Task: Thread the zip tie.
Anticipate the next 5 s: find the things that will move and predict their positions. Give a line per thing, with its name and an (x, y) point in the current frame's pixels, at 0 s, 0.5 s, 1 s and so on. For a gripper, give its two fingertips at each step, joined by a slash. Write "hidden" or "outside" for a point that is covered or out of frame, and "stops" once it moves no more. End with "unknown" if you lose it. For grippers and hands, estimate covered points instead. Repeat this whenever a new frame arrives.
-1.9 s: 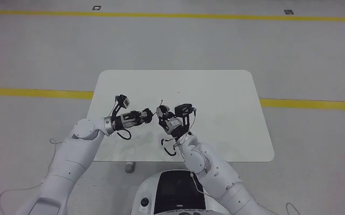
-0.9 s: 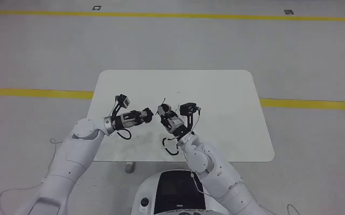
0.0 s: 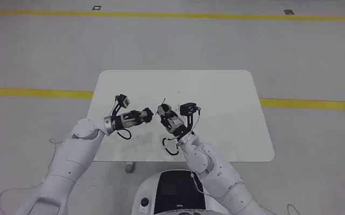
robot's left gripper: (152, 113)/(152, 113) (147, 117)/(147, 117) (150, 119)/(150, 119) (149, 117)/(149, 117) (150, 114)/(150, 114) stops

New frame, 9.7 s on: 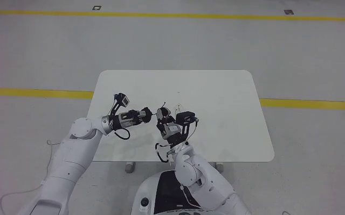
robot's right gripper: (158, 109)/(158, 109) (157, 109)/(157, 109) (159, 108)/(159, 108) (159, 108)/(159, 108) (161, 107)/(161, 107) (160, 107)/(160, 107) (161, 106)/(162, 106) (164, 104)/(164, 104) (162, 104)/(162, 104) stops

